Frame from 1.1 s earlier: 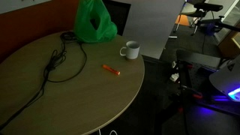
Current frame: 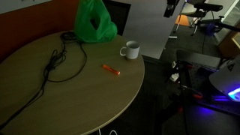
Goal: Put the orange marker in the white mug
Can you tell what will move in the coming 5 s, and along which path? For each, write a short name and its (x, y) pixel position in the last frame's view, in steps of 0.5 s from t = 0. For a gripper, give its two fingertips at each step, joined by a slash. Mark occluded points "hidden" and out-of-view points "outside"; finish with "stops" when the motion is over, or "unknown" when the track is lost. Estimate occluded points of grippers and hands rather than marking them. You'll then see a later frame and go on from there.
orange marker: (111, 70) (111, 70) (111, 70) (111, 70) (111, 70) (111, 70) (111, 70) (111, 69) (112, 67) (122, 55) (131, 44)
gripper: (169, 15)/(167, 16) (141, 39)/(133, 45) (129, 49)/(121, 55) (122, 58)/(115, 67) (119, 59)/(113, 68) (117, 60)/(110, 69) (113, 63)/(106, 71) (109, 67)/(106, 71) (108, 65)/(106, 66) (117, 52)/(115, 53) (128, 44)/(126, 45)

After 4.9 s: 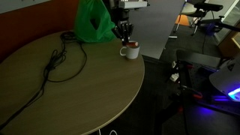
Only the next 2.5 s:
orange marker: (130, 44) (134, 42) (137, 41) (139, 41) (136, 46) (132, 50)
gripper: (127, 45)/(125, 46) (132, 43)/(130, 44) (136, 43)/(133, 43) (138, 43)/(135, 43) (139, 42)/(132, 43) (136, 36)/(124, 37)

